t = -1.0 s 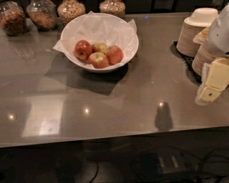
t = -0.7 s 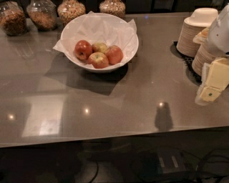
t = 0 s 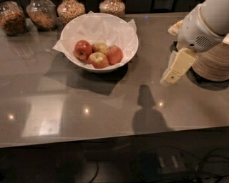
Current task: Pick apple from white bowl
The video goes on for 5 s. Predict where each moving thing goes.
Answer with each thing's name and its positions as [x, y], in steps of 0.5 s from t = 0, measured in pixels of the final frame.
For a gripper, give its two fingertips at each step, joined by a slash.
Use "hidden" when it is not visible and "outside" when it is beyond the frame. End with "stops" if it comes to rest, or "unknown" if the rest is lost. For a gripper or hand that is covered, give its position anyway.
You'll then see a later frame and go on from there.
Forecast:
robot gripper: [164, 83]/[170, 31] [145, 72]/[154, 22] [133, 61]/[142, 12] [125, 55]/[132, 7] [120, 51]/[123, 5] [118, 50]/[119, 11] [118, 48]/[118, 25] [119, 51]/[120, 27] [121, 53]/[122, 29] [120, 56]/[121, 30] [118, 57]/[119, 32]

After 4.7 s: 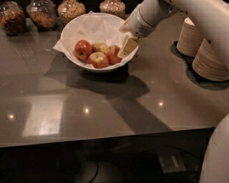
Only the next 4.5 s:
red apple: [114, 55] [114, 55] [114, 55] [114, 55] [114, 55] [114, 55] [114, 55] [113, 54] [112, 48] [113, 39]
robot gripper: [120, 56]/[121, 30] [117, 57]/[118, 33] [115, 59]/[116, 37] [114, 61]/[115, 39] [113, 63]/[114, 41] [113, 63]/[113, 43] [112, 63]/[113, 45] [111, 63]/[112, 44] [111, 57]/[112, 38] [112, 49]/[112, 28]

